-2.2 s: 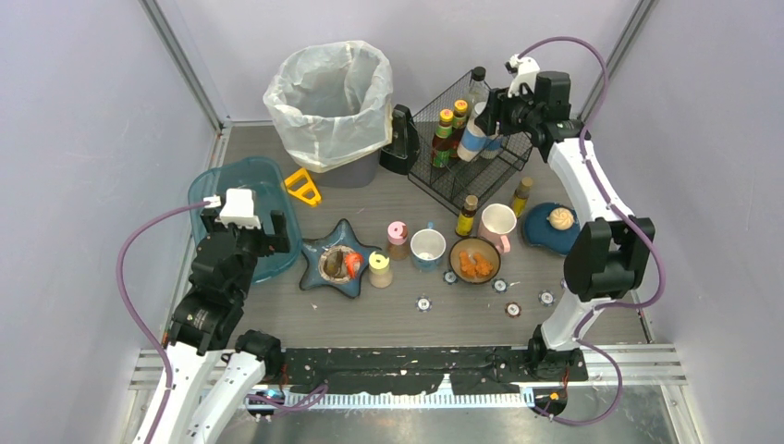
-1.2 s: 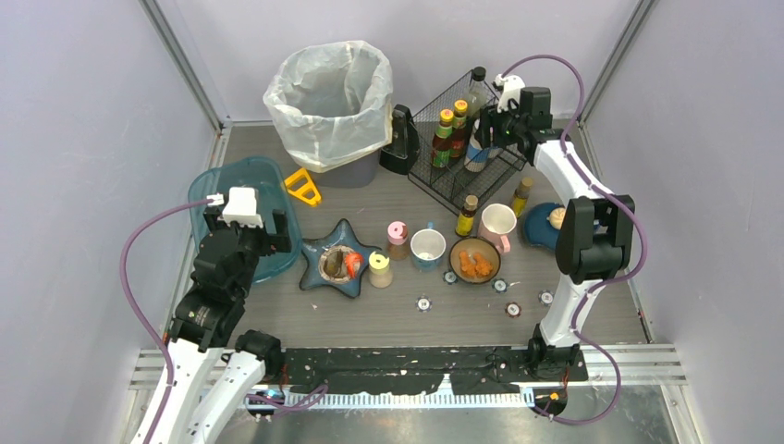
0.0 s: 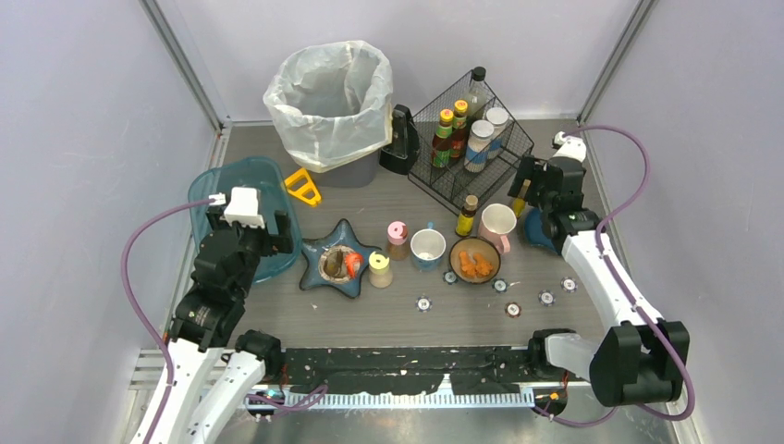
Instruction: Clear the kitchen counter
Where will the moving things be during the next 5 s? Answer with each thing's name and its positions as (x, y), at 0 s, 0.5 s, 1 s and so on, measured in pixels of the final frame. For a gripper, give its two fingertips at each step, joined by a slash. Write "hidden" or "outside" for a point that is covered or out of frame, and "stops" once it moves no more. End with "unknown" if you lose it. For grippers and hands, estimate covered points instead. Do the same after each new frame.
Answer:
small yellow-label oil bottle: (521, 196) (522, 196) (524, 195) (513, 155) (476, 136) (466, 147) (467, 157) stops
robot's right gripper: (517, 181)/(551, 189) (514, 182)/(536, 188) (521, 186)/(533, 189) (523, 136)/(537, 137) (472, 111)/(484, 109) (462, 137)/(472, 135) (463, 145)/(474, 142) (463, 137)/(489, 131) (461, 173)/(490, 169) (463, 207)/(485, 203) (464, 204)/(473, 203)

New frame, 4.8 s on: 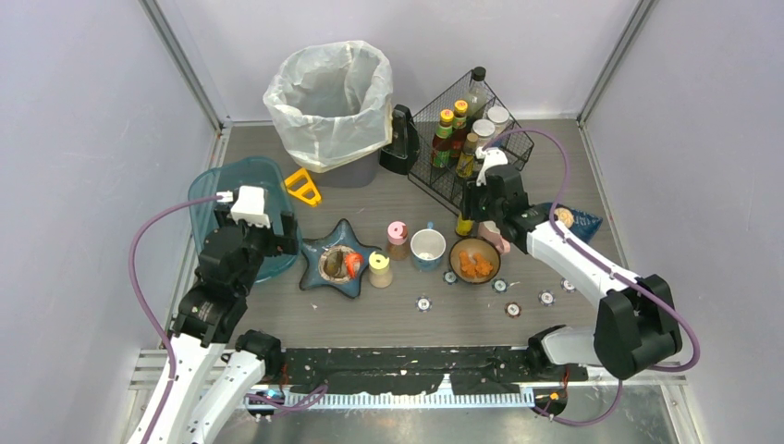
small yellow-label oil bottle: (467, 216) (458, 215) (456, 160) (459, 149) (455, 163) stops
pink-capped spice shaker: (397, 240) (397, 240) (397, 240) (397, 240) (397, 240) (397, 240) (397, 240) (397, 240) (398, 238) (418, 214) (476, 149)
robot's right gripper: (461, 206)/(476, 204) (456, 211)/(467, 208) (462, 144)/(475, 141) (459, 138)/(471, 136) (451, 156)/(462, 153) (445, 158)/(471, 151) (419, 186)/(447, 169) (399, 236)/(413, 211) (393, 239)/(400, 223) (396, 215)/(405, 199) (465, 140)/(485, 130)

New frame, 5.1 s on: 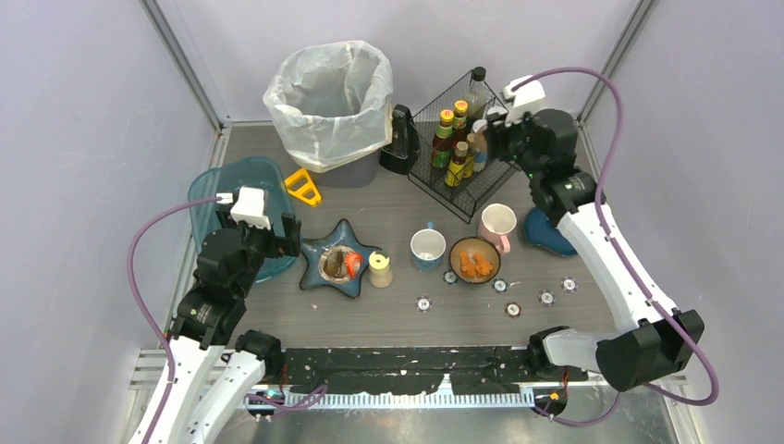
pink-capped spice shaker: (486, 139) (519, 141) (512, 146) (511, 148) stops
yellow-capped spice shaker: (380, 270) (380, 270) (380, 270) (380, 270) (380, 270) (380, 270) (380, 270) (380, 270) (382, 268) (395, 251) (447, 178)
robot's right gripper: (486, 132)/(507, 125) (514, 131)/(534, 130) (509, 134)/(528, 134) (506, 139)/(524, 139) (500, 139)/(530, 140) (446, 163)/(478, 153) (389, 257)/(405, 226) (381, 279)/(390, 248) (377, 270)/(383, 253) (383, 257)/(390, 239) (442, 172)/(461, 162)

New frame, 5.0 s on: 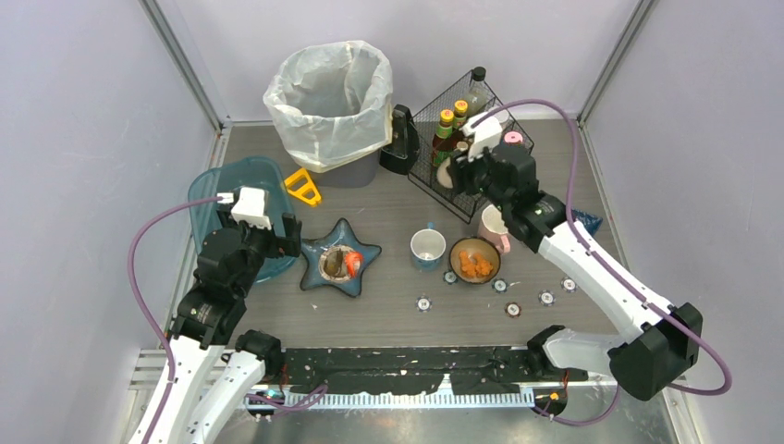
yellow-capped spice shaker: (452, 170) (494, 161) stops
dark blue shell-shaped plate: (560, 228) (560, 228) (560, 228) (560, 228) (560, 228) (560, 228) (560, 228) (560, 228) (560, 227) (558, 220) (558, 212)
round beige bun: hidden hidden (561, 218) hidden hidden hidden hidden (561, 218) (561, 217) (558, 211) (556, 203)
robot's right gripper: (449, 168)/(469, 160) (498, 152)/(518, 152) (494, 154)/(512, 155) (496, 157)/(516, 158) (492, 135)/(527, 137) (499, 166)/(529, 175) (540, 192)/(568, 215) (569, 222)/(586, 253) (566, 236)/(571, 263) (556, 241)/(556, 248) (561, 240)/(561, 242)

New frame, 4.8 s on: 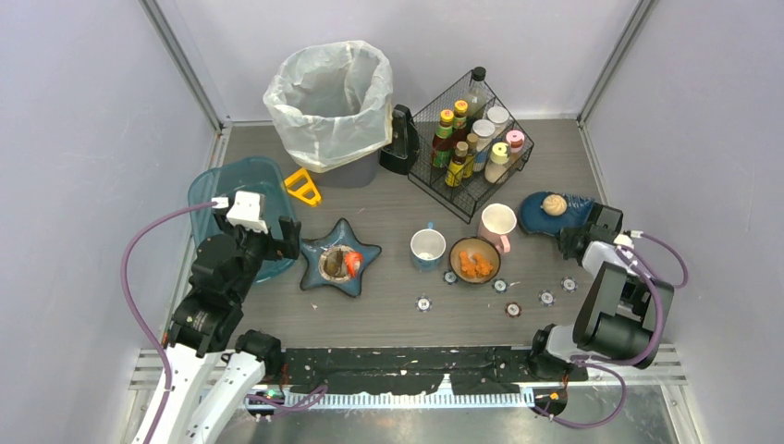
dark blue shell-shaped plate: (556, 215) (563, 206) (544, 170) (468, 185) (422, 210) (416, 214) (413, 217) (379, 214) (346, 149) (319, 87) (314, 59)
round beige bun: (554, 205) (562, 198) (541, 158) (459, 176) (411, 203) (403, 207) (402, 210) (368, 206) (333, 143) (306, 82) hidden
robot's left gripper: (259, 215)/(299, 221) (259, 215)/(300, 221) (267, 215)/(307, 221) (319, 223)/(348, 222) (369, 234)/(394, 229) (385, 235)/(398, 230) (390, 233)/(392, 232) (354, 229)/(356, 228) (314, 163)/(315, 162) (293, 100)/(294, 98) (283, 67)/(285, 67)
robot's right gripper: (560, 237)/(560, 239) (569, 231)/(569, 233) (558, 194)/(559, 196) (485, 201)/(487, 203) (447, 223)/(449, 224) (440, 228)/(441, 229) (437, 231)/(439, 233) (451, 205)/(475, 213) (499, 208)/(529, 215) (516, 212)/(551, 221) (523, 210)/(559, 219)

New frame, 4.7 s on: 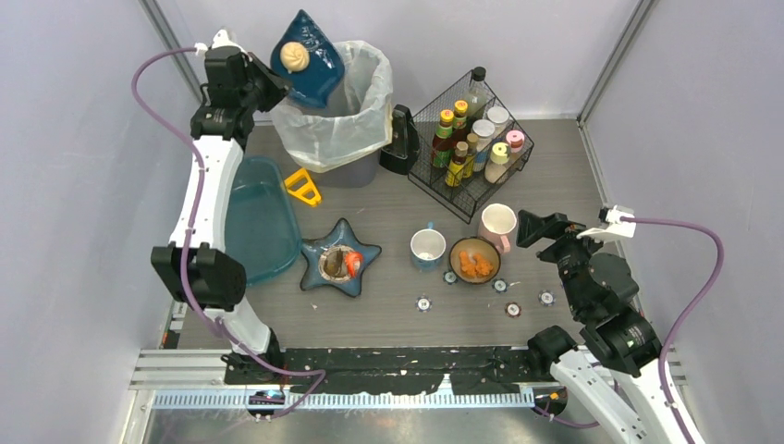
dark blue shell-shaped plate: (307, 60) (320, 58) (294, 65) (249, 133) (243, 208) (245, 206) (246, 201) stops
robot's left gripper: (286, 82)/(288, 81) (296, 63)/(298, 64) (274, 66)/(276, 66) (199, 153)/(201, 152) (241, 239)/(241, 237) (246, 224)/(246, 222) (250, 216)/(248, 204) (249, 217)/(248, 184) (246, 218)/(252, 184) (252, 230)/(263, 198) (259, 221)/(270, 191)
robot's right gripper: (521, 211)/(557, 219) (525, 209)/(563, 218) (546, 212)/(585, 223) (556, 220)/(595, 233) stops

